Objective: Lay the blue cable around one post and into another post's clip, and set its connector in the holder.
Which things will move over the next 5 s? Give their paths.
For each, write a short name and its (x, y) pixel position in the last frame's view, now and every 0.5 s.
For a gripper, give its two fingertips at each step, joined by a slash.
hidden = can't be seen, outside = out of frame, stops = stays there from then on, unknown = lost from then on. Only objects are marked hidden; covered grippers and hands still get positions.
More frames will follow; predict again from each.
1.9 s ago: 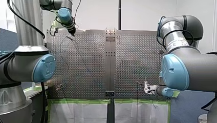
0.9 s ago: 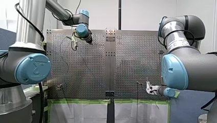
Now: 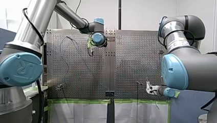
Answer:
left gripper: (104, 47)/(106, 46) (111, 53)/(112, 52) (119, 64)/(120, 63) (128, 78)/(130, 75) (132, 88)/(134, 83) (131, 91)/(132, 87) (133, 95)/(134, 91) (132, 97)/(133, 94) (131, 100)/(133, 96) (132, 96)/(133, 92) (129, 93)/(130, 90)

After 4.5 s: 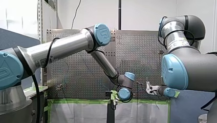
blue cable: (90, 71) (90, 71) (90, 71) (91, 70) (92, 70) (93, 69) stops
left gripper: (132, 96)/(133, 92) (129, 93)/(130, 90) (130, 93)/(131, 90) (132, 91)/(133, 88) (134, 90)/(135, 87) (135, 91)/(136, 87) (134, 91)/(134, 87) (132, 91)/(133, 88) (132, 91)/(132, 87) (132, 90)/(133, 87) (130, 90)/(131, 86)
right gripper: (148, 86)/(148, 87) (148, 86)/(148, 87) (149, 87)/(149, 88) (151, 87)/(151, 88) (154, 87)/(154, 88) (155, 86)/(155, 87) (155, 85)/(155, 86) (155, 85)/(155, 86) (155, 84)/(155, 85) (156, 84)/(156, 85) (156, 82)/(156, 83)

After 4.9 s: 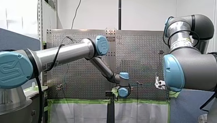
left gripper: (130, 90)/(131, 86) (130, 89)/(130, 85) (128, 89)/(129, 85) (129, 90)/(130, 85) (130, 91)/(131, 86) (130, 91)/(131, 85) (132, 89)/(133, 83) (133, 87)/(134, 81) (135, 84)/(135, 79) (136, 83)/(136, 78) (137, 82)/(137, 77)

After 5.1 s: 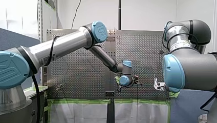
left gripper: (137, 82)/(137, 76) (138, 82)/(138, 77) (139, 82)/(139, 77) (139, 82)/(139, 77) (139, 82)/(139, 77) (137, 78)/(137, 72) (140, 74)/(140, 68) (136, 71)/(137, 65) (125, 67)/(126, 61) (105, 62)/(106, 56) (89, 59)/(90, 53)

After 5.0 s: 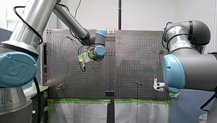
left gripper: (89, 59)/(90, 53) (79, 55)/(79, 50) (72, 54)/(73, 49) (67, 52)/(67, 47) (64, 50)/(64, 45) (62, 47)/(62, 43) (60, 46)/(60, 42) (60, 46)/(61, 42) (61, 47)/(61, 43) (61, 47)/(61, 44) (61, 46)/(61, 45)

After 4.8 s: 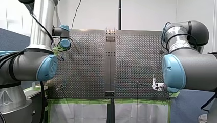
blue cable: (93, 70) (93, 70) (93, 69) (95, 68) (96, 68) (98, 67) (101, 65) (104, 64) (106, 63) stops
right gripper: (153, 84)/(153, 85) (153, 84)/(153, 85) (154, 84)/(154, 85) (154, 81)/(154, 82) (152, 75)/(152, 76) (151, 69)/(151, 70) (149, 61)/(149, 62) (150, 51)/(150, 52) (153, 44)/(153, 45) (156, 41)/(156, 42) (157, 44)/(157, 45)

